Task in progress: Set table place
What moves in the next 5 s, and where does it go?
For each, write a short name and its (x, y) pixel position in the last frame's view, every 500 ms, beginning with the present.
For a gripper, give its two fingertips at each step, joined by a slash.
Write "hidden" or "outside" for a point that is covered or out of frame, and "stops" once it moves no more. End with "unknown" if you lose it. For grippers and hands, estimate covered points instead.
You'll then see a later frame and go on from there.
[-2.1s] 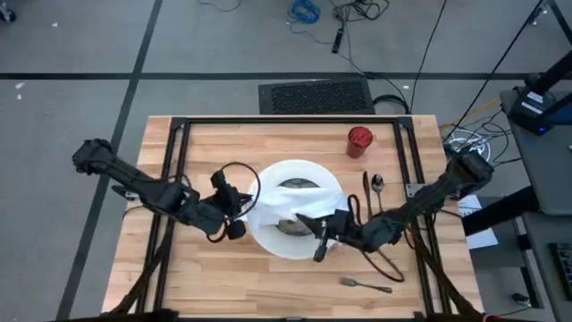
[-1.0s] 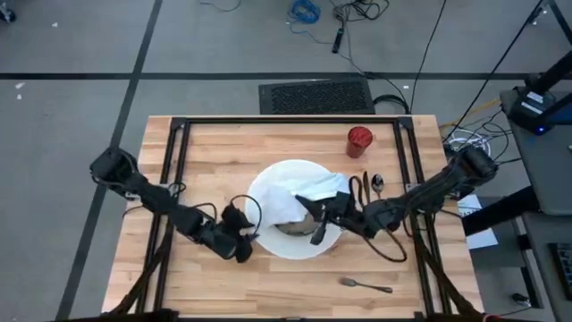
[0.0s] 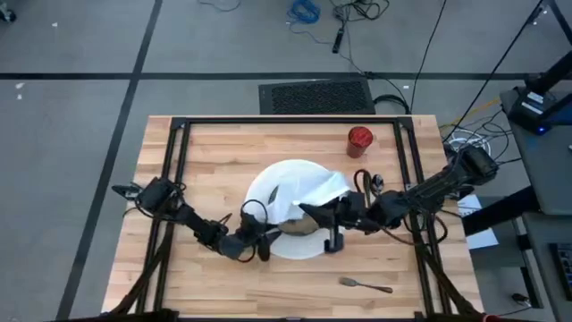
white cloth napkin: (305, 197) (303, 206) (302, 213) (301, 215) stops
left gripper: (282, 233)/(279, 225) (271, 219)/(268, 209) (261, 209)/(259, 198) (259, 219)/(256, 208) (257, 229)/(253, 219) (253, 223)/(251, 214) (249, 213)/(250, 206) (248, 207)/(251, 203) (247, 209)/(252, 205) stops
right gripper: (299, 207)/(299, 204) (302, 227)/(303, 224) (307, 244)/(308, 242) (317, 250)/(319, 246) (328, 256)/(330, 251) stops

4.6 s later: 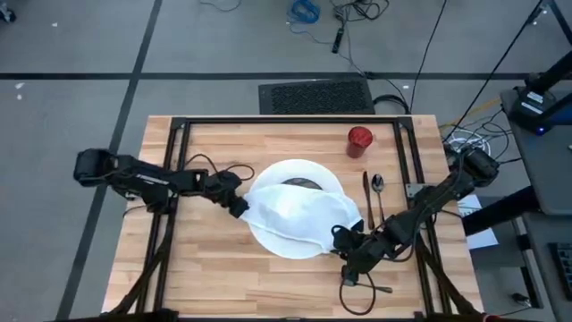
white cloth napkin: (299, 217) (299, 217) (299, 217) (299, 217) (298, 217) (293, 210) (288, 179) (279, 182) (273, 193) (278, 189) (281, 191)
left gripper: (245, 212)/(249, 207) (246, 213)/(251, 208) (245, 213)/(249, 210) (244, 214)/(248, 212) (245, 214)/(247, 213) (235, 199)/(236, 197) (186, 162)/(186, 159) (192, 158)/(192, 156) (198, 159)/(198, 157) (222, 160)/(222, 158) (240, 166)/(240, 164)
right gripper: (331, 252)/(333, 249) (331, 252)/(333, 249) (331, 252)/(333, 249) (331, 252)/(333, 249) (328, 253)/(330, 249) (321, 249)/(321, 246) (328, 217)/(329, 216) (314, 220)/(315, 217) (318, 236)/(320, 233) (312, 215)/(313, 213) (307, 211)/(307, 208)

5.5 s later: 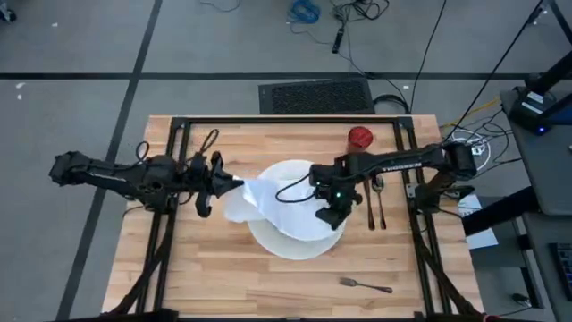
white cloth napkin: (283, 207) (275, 197) (271, 199) (280, 212) (285, 202) (285, 189) (285, 182) (285, 186) (285, 192) stops
left gripper: (244, 183)/(244, 181) (225, 173)/(225, 171) (206, 175)/(206, 172) (217, 172)/(217, 169) (235, 155)/(235, 153) (240, 140)/(240, 137) (237, 138)/(237, 135) (234, 160)/(234, 157) (232, 186)/(232, 184) (232, 200)/(232, 199) (232, 203)/(232, 201)
right gripper: (316, 216)/(316, 213) (326, 205)/(326, 203) (339, 205)/(339, 202) (342, 186)/(342, 184) (328, 161)/(329, 158) (326, 142)/(327, 139) (336, 139)/(336, 136) (341, 163)/(342, 160) (341, 203)/(342, 200) (340, 215)/(341, 212) (343, 214)/(344, 211)

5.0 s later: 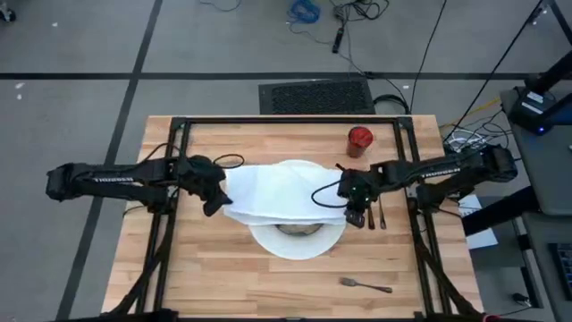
left gripper: (232, 203)/(232, 201) (233, 204)/(233, 202) (234, 204)/(234, 202) (234, 205)/(234, 202) (234, 204)/(234, 201) (233, 205)/(237, 198) (242, 185)/(239, 176) (243, 181)/(240, 173) (243, 181)/(240, 173) (242, 180)/(240, 172) (238, 178)/(241, 170)
right gripper: (343, 214)/(344, 211) (343, 214)/(344, 212) (342, 215)/(343, 212) (341, 216)/(342, 213) (341, 216)/(342, 213) (344, 210)/(344, 200) (342, 186)/(342, 174) (341, 183)/(340, 170) (341, 181)/(339, 169) (341, 179)/(339, 168) (341, 176)/(340, 169)

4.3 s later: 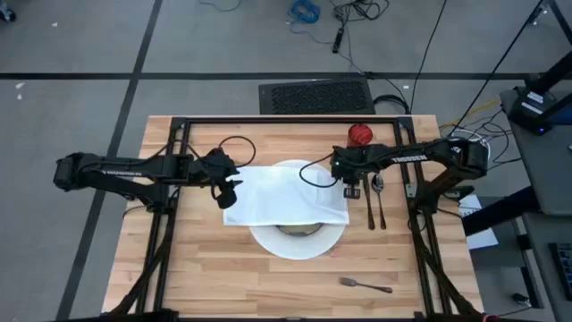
white cloth napkin: (285, 195) (285, 195) (285, 194) (285, 194) (285, 194) (285, 194) (285, 192) (281, 193) (275, 210) (277, 240) (282, 250)
left gripper: (243, 181)/(240, 173) (240, 179)/(241, 171) (236, 177)/(242, 169) (234, 176)/(243, 167) (236, 174)/(244, 167) (240, 169)/(243, 166) (237, 170)/(239, 167) (226, 183)/(227, 182) (214, 211)/(216, 210) (217, 233)/(219, 232) (226, 228)/(228, 226)
right gripper: (341, 180)/(339, 168) (341, 177)/(339, 168) (341, 175)/(340, 169) (341, 173)/(341, 169) (341, 173)/(341, 169) (341, 172)/(340, 169) (337, 171)/(336, 168) (328, 179)/(328, 175) (324, 201)/(324, 198) (331, 226)/(331, 223) (337, 229)/(337, 226)

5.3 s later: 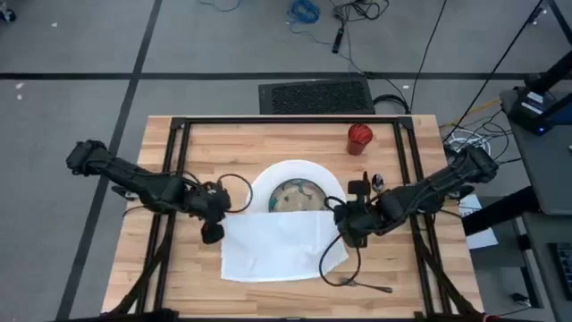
left gripper: (223, 220)/(225, 217) (223, 219)/(225, 216) (222, 217)/(224, 215) (255, 214)/(256, 207) (287, 210)/(287, 199) (315, 213)/(316, 201) (327, 219)/(331, 205) (330, 225)/(336, 211) (332, 223)/(337, 213) (330, 227)/(333, 221) (325, 231)/(327, 228)
right gripper: (335, 220)/(335, 217) (333, 217)/(333, 215) (332, 215)/(332, 212) (330, 215)/(330, 212) (328, 215)/(328, 212) (328, 218)/(328, 215) (328, 219)/(328, 217) (328, 220)/(328, 217) (328, 220)/(328, 217) (331, 224)/(331, 218) (338, 231)/(336, 220)

